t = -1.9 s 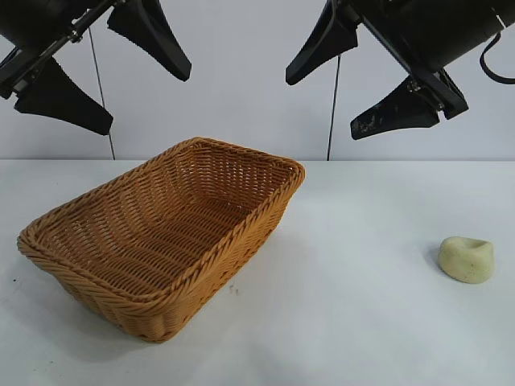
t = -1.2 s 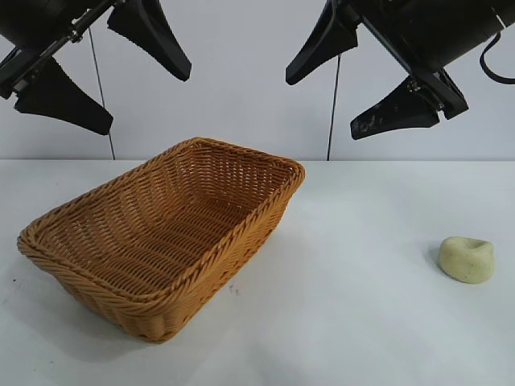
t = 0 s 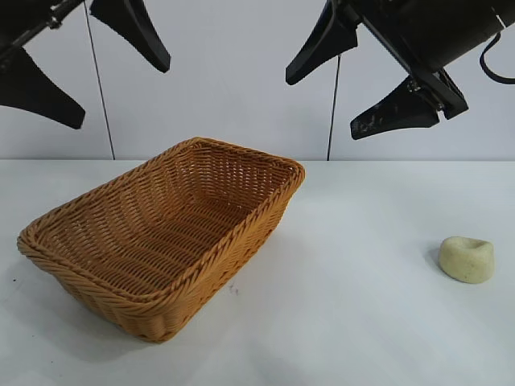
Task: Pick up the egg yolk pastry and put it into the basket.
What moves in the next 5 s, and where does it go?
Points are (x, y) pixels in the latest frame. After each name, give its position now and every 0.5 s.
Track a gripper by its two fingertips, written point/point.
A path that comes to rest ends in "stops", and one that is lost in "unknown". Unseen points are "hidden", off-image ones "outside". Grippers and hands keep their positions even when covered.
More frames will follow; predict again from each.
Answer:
brown wicker basket: (163, 237) (163, 237) (163, 237) (163, 237) (163, 237) (163, 237) (163, 237) (173, 235) (186, 229) (202, 220) (212, 232)
left gripper: (81, 121)/(167, 67) (55, 152)/(141, 99) (28, 182)/(114, 132) (1, 212)/(87, 164) (28, 261)/(112, 206) (58, 310)/(140, 248) (70, 321)/(137, 269) (84, 311)/(119, 278) (88, 285)/(105, 267) (71, 230)/(96, 232) (73, 222)/(102, 232)

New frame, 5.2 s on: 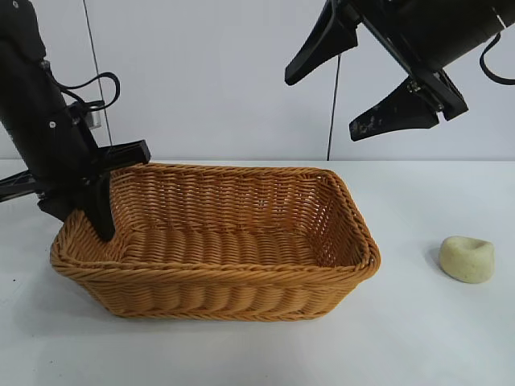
left gripper: (79, 228)/(108, 240) (84, 234)/(116, 243) (68, 234)/(139, 222) (50, 171)/(133, 157) (33, 107)/(114, 104) outside outside outside outside outside outside
right gripper: (287, 80)/(352, 133) (286, 81)/(351, 135) (286, 81)/(351, 135) (286, 81)/(351, 135) (287, 81)/(351, 135) (287, 81)/(351, 134) (287, 80)/(352, 133) (287, 80)/(352, 133) (289, 79)/(354, 131) (303, 73)/(371, 116) (331, 73)/(404, 105)

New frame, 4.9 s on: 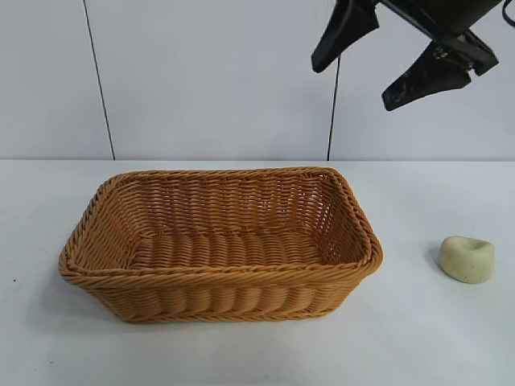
pale yellow egg yolk pastry: (466, 260) (466, 260) (466, 260) (466, 260) (465, 259) (464, 234) (458, 155) (388, 107) (265, 131) (230, 213) (225, 243)
right gripper: (315, 68)/(385, 104) (417, 102)/(500, 109) (442, 132)/(513, 138) (428, 230)/(506, 232) (433, 264)/(496, 261) (453, 240)/(486, 231) (447, 162)/(481, 150) (377, 115)/(411, 101) (255, 141)/(289, 125) (221, 224)/(249, 209) (201, 246)/(271, 222)

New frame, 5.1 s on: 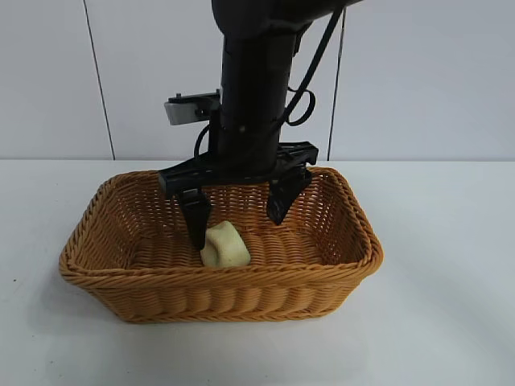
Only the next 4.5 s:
right gripper: (199, 249)/(276, 223) (254, 177)/(333, 162) (326, 128)/(402, 121) (413, 123)/(492, 121) (466, 183)/(513, 183) outside outside outside outside outside

